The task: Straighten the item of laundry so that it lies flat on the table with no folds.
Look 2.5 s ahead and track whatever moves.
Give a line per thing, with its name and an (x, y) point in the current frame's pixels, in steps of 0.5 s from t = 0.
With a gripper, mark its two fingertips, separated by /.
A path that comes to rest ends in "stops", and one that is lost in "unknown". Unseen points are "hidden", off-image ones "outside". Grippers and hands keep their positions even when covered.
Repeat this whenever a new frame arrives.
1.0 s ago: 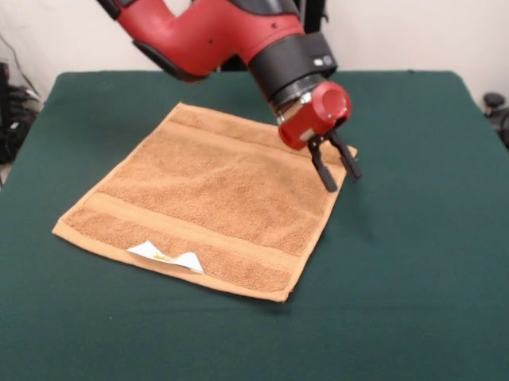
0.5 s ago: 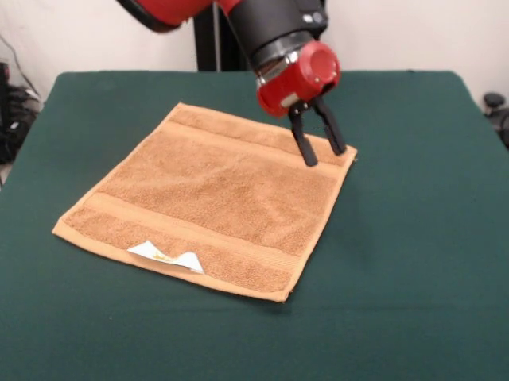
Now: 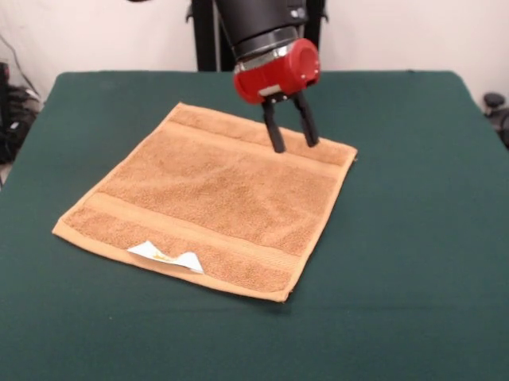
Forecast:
gripper: (311, 142)/(287, 147) (257, 118)/(233, 119) (219, 101)/(196, 98) (194, 59)/(170, 52) (144, 69)/(122, 62) (135, 84)/(115, 76)

